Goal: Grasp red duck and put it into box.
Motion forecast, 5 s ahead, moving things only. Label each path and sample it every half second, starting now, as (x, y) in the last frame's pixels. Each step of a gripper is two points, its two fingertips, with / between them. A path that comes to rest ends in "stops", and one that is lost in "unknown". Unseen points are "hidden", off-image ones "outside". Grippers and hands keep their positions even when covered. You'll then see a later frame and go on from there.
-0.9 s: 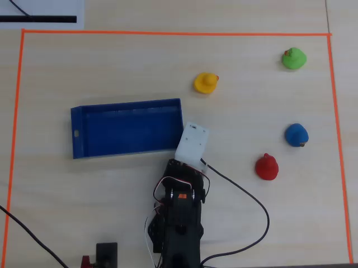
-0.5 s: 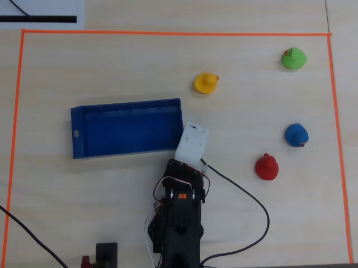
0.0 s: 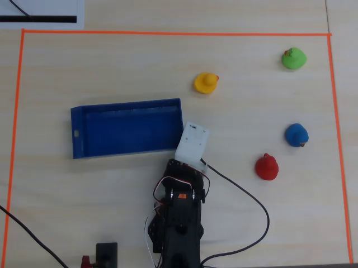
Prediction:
gripper: (182, 166)/(178, 164) (182, 166)/(178, 164) (182, 166)/(178, 164) (182, 166)/(178, 164) (182, 166)/(181, 166) (227, 138)/(206, 123) (307, 127)/(286, 101) (315, 160)/(297, 135) (307, 172)/(290, 146) (296, 169)/(279, 145) (282, 174)/(265, 151)

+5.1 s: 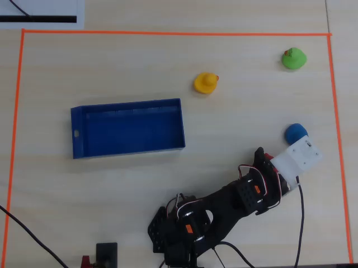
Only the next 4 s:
red duck: (267, 167) (267, 167) hidden hidden hidden (131, 136) stops
gripper: (281, 174)/(264, 151) (279, 175)/(263, 152) (273, 175)/(271, 172) (232, 116)/(230, 112) (137, 130)/(134, 128) (149, 132)/(127, 114) (192, 133)/(192, 133) (185, 160)/(185, 160) (182, 163)/(182, 163)

